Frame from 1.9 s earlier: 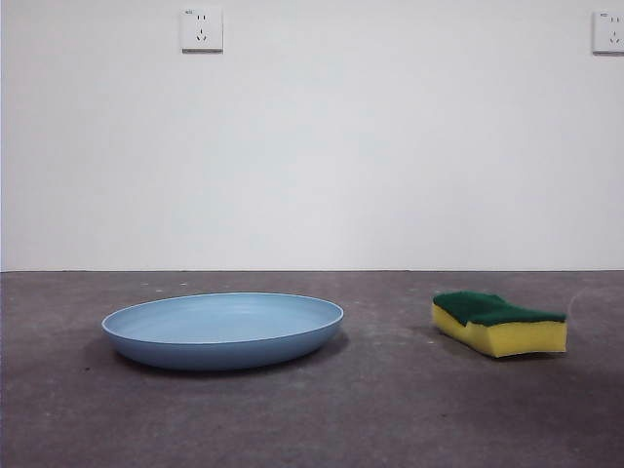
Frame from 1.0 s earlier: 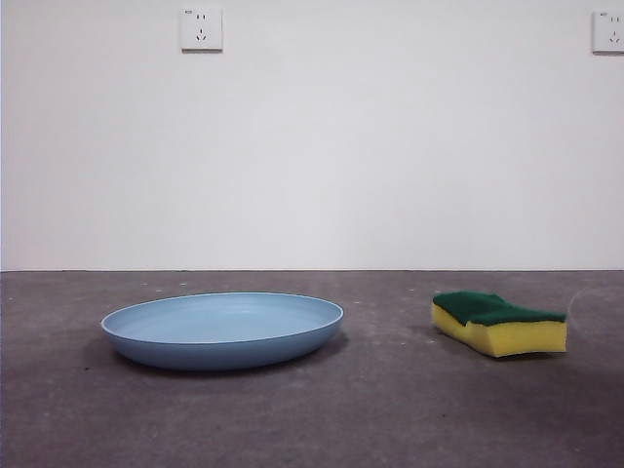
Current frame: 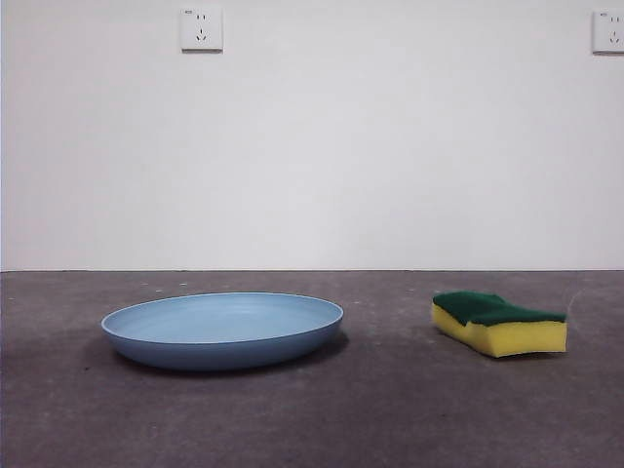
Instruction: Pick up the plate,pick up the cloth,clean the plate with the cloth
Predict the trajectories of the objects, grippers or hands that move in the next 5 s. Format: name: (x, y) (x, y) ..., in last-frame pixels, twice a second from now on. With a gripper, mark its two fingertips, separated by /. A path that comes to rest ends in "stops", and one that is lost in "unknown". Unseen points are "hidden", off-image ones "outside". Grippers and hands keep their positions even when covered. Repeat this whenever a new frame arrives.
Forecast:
blue plate: (222, 331) (222, 331) (222, 331) (222, 331) (232, 328) (223, 230) (209, 153) (213, 168) (251, 165) (323, 135) (332, 155)
yellow and green sponge: (498, 324) (498, 324) (498, 324) (498, 324) (498, 324) (498, 324) (482, 293) (433, 170) (354, 86) (303, 119) (359, 136)
left gripper: outside (37, 111)/(16, 127) (121, 213)/(70, 233) (163, 299)/(104, 312) (159, 313)/(132, 314) (139, 210)/(128, 208) (123, 133)/(111, 130) (128, 144)/(116, 141) (160, 141)/(148, 138) (223, 111)/(212, 109) (238, 109)/(227, 107)
right gripper: outside (594, 118)/(622, 141) (580, 108)/(622, 145) (573, 104)/(622, 146) (537, 95)/(603, 142) (483, 207)/(550, 226) (447, 311)/(514, 292) (409, 194)/(452, 177) (334, 116)/(364, 102) (290, 156)/(317, 138) (355, 173)/(371, 154)

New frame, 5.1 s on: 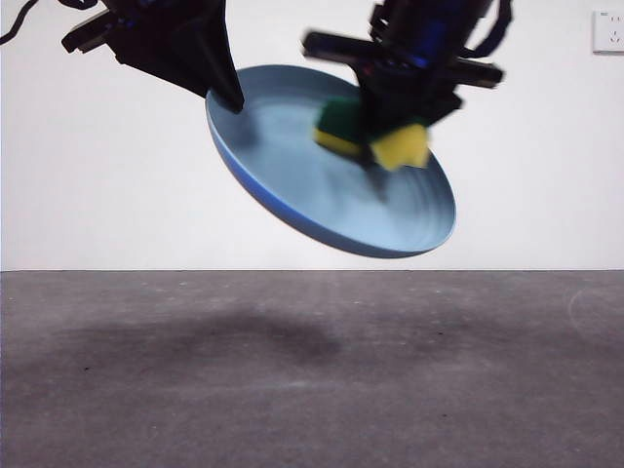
blue plate: (331, 162) (353, 144) (343, 143) (304, 133) (223, 228) (212, 323) (209, 333) stops
yellow and green sponge: (371, 134) (369, 149) (397, 131) (391, 142) (455, 85) (486, 25) (479, 49) (455, 165) (450, 277) (448, 323) (448, 324)
left gripper: (239, 111)/(228, 108) (254, 99)/(244, 97) (250, 97)/(239, 95) (211, 94)/(201, 92) (144, 185)/(134, 182) (137, 303)/(126, 300) (151, 260)/(90, 267) (130, 39)/(59, 65) (62, 11)/(24, 28) (43, 0)/(11, 18) (91, 18)/(36, 38)
right gripper: (368, 171)/(382, 152) (358, 192)/(381, 169) (386, 166)/(405, 147) (383, 181)/(405, 160) (449, 121)/(464, 106) (475, 66)/(488, 61) (470, 89)/(484, 82) (446, 200)/(467, 184) (424, 302)/(470, 285) (415, 286)/(492, 283) (454, 164)/(493, 168)

